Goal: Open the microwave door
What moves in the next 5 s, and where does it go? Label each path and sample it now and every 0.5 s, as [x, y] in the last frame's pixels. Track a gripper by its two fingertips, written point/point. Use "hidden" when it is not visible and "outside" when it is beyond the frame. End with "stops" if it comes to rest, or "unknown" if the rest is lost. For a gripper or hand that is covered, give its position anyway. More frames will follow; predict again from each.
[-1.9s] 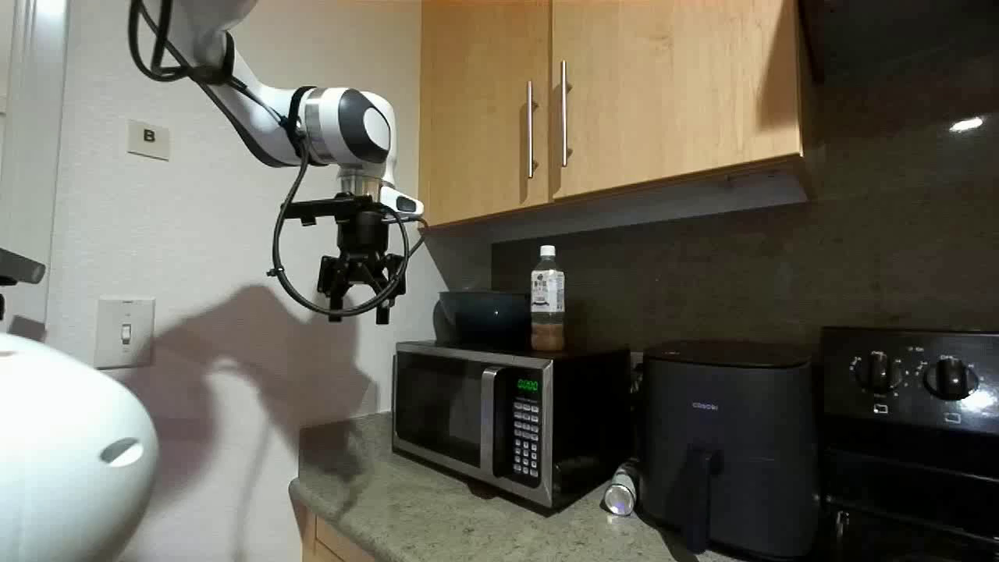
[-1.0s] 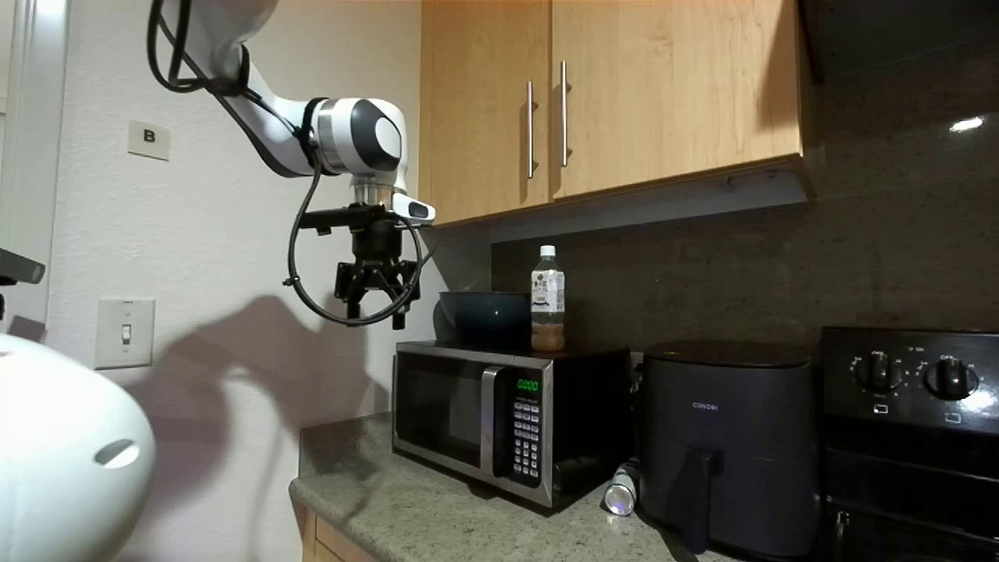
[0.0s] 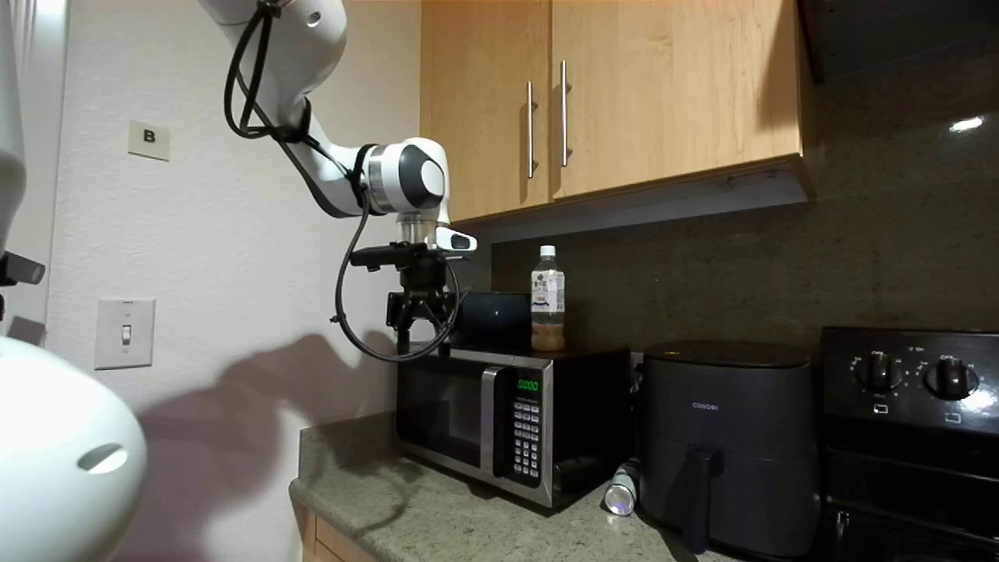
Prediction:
microwave door: [448, 412] [448, 412] [448, 412] [448, 412] [448, 412] [448, 412] [448, 412] [447, 412] [428, 418] [414, 425] [414, 425]
gripper: [443, 358]/[406, 354] [482, 395]/[448, 387] [485, 396]/[452, 388] [495, 413]/[461, 404] [496, 404]/[462, 394] [502, 386]/[470, 378] [501, 387]/[485, 382] [498, 388]/[486, 384] [444, 394]/[434, 391] [398, 379]/[371, 377] [385, 348]/[352, 349]

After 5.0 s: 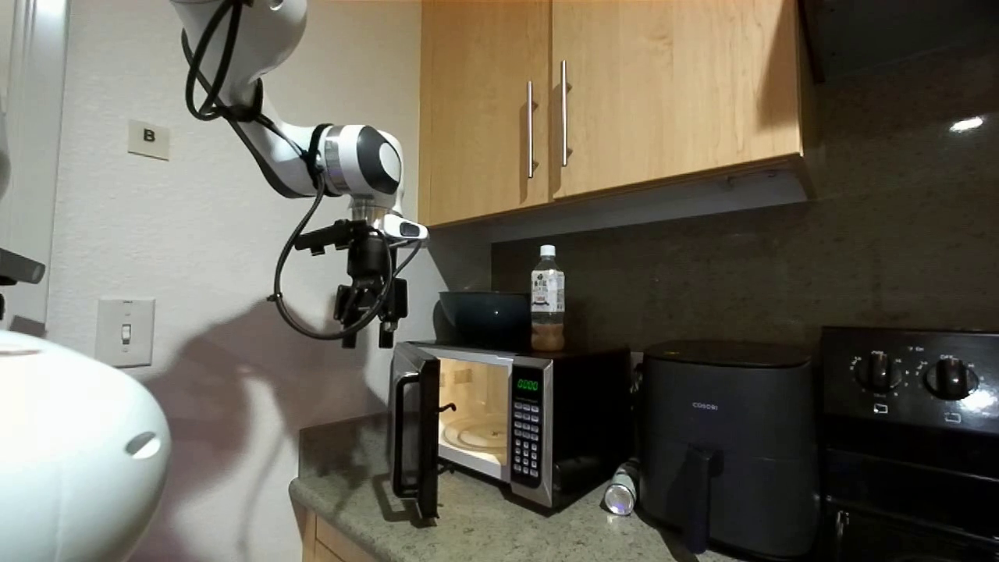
microwave door: [414, 425] [414, 425] [414, 425] [414, 425] [412, 425] [406, 427] [385, 429] [366, 429] [354, 429] [342, 428] [334, 427]
gripper: [385, 348]/[352, 349] [394, 343]/[363, 343] [438, 340]/[413, 337] [457, 354]/[433, 350] [472, 359]/[448, 355] [458, 370]/[433, 368] [434, 371]/[407, 372] [411, 371]/[380, 377] [402, 369]/[370, 378] [386, 373]/[347, 383] [377, 375]/[331, 384]

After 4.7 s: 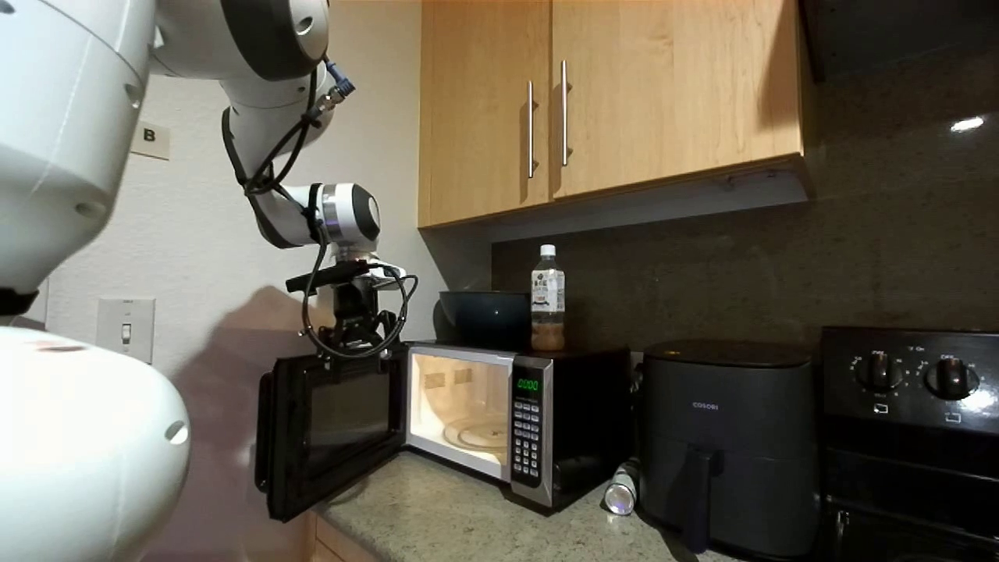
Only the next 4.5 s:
gripper: [381, 374]/[339, 384] [371, 376]/[321, 383] [357, 381]/[303, 383] [356, 383]/[302, 385] [331, 392]/[276, 393] [326, 396]/[270, 397] [352, 393]/[299, 395] [353, 392]/[300, 391] [362, 391]/[311, 390] [363, 392]/[312, 389]

